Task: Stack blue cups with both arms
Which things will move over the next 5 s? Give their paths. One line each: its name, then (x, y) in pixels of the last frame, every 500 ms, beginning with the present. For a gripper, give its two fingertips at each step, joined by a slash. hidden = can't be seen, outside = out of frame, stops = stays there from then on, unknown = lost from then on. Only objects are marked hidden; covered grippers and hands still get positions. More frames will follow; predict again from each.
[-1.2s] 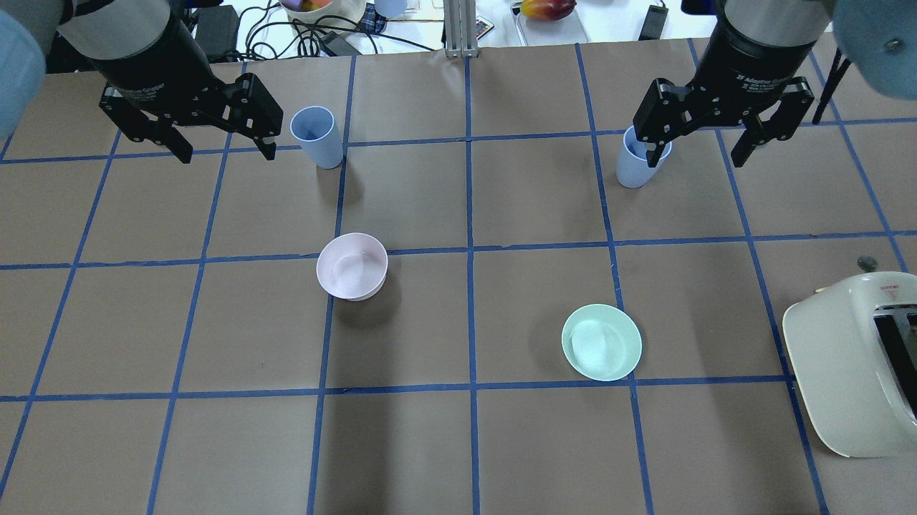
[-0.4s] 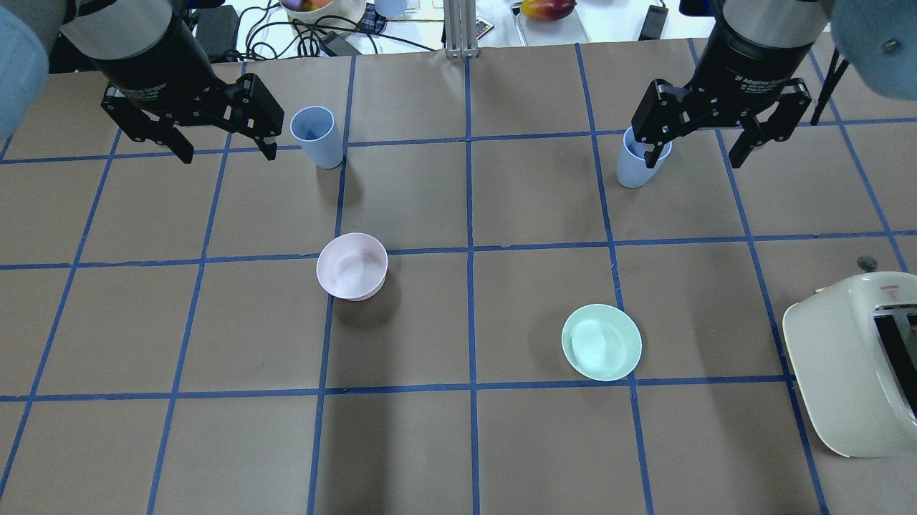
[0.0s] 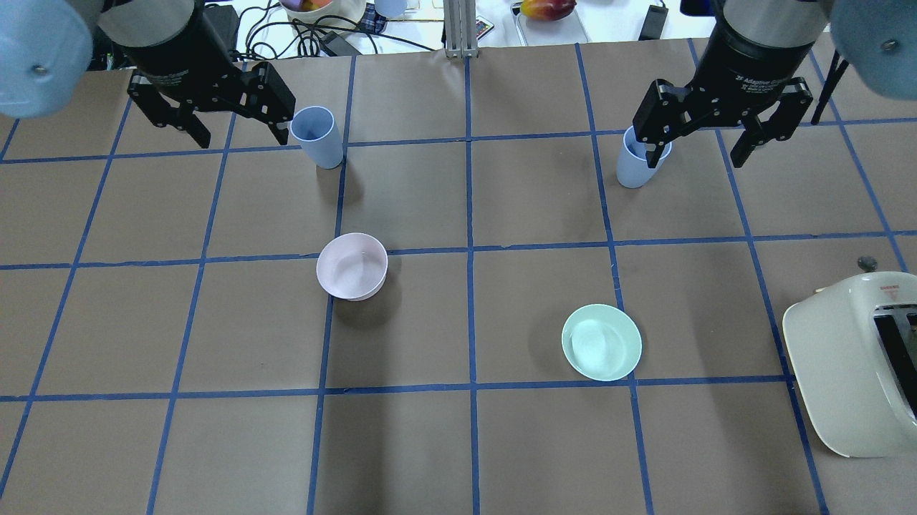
blue cup: (318, 137) (318, 137) (318, 137) (335, 139) (379, 143) (424, 157) (471, 187) (479, 193) stops
blue cup: (643, 154) (643, 154) (643, 154) (643, 154) (643, 154) (643, 154) (643, 153) (639, 140) (615, 130) (524, 144) (470, 165)
robot's left gripper: (212, 142)/(283, 138) (269, 107)/(323, 109) (299, 112)/(343, 118) (319, 124)/(340, 127) (352, 123)/(354, 123) (463, 149)/(466, 149) (494, 176)/(496, 177) (461, 163)/(498, 162) (376, 142)/(443, 137) (301, 191)/(373, 185) (230, 164)/(303, 157)
robot's right gripper: (652, 163)/(729, 163) (654, 148)/(727, 146) (661, 113)/(722, 111) (657, 102)/(713, 102) (647, 123)/(698, 124) (643, 135)/(692, 137) (652, 142)/(678, 143) (669, 137)/(671, 138) (642, 124)/(645, 125) (540, 146)/(543, 146) (495, 164)/(498, 164)

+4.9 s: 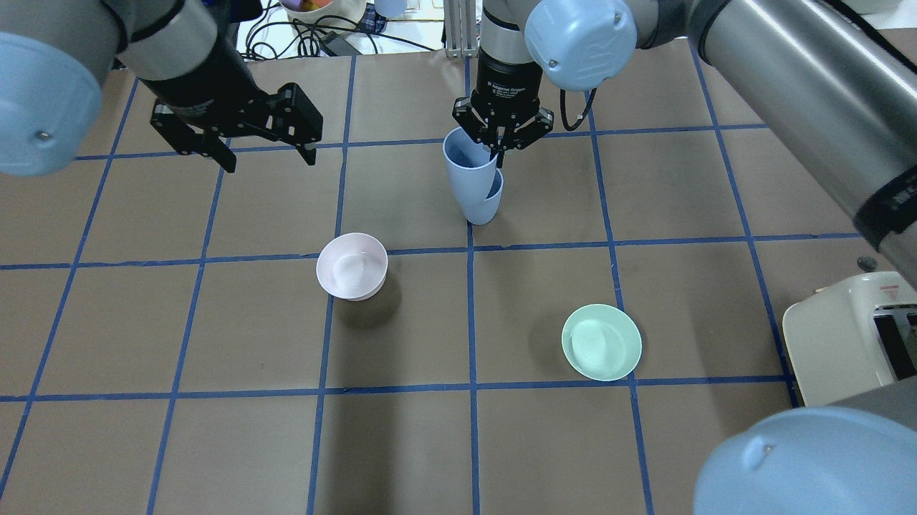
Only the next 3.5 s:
robot's left gripper: (239, 167)/(312, 160) (205, 159)/(280, 155) (202, 159)/(277, 155) (202, 159)/(277, 156) (194, 159)/(270, 157) stops
robot's right gripper: (496, 163)/(499, 164) (493, 165)/(496, 165) (495, 165)/(497, 166) (501, 159)/(503, 160) (490, 151)/(523, 158) (540, 110)/(599, 123) (609, 101)/(676, 108) (640, 114)/(714, 118)

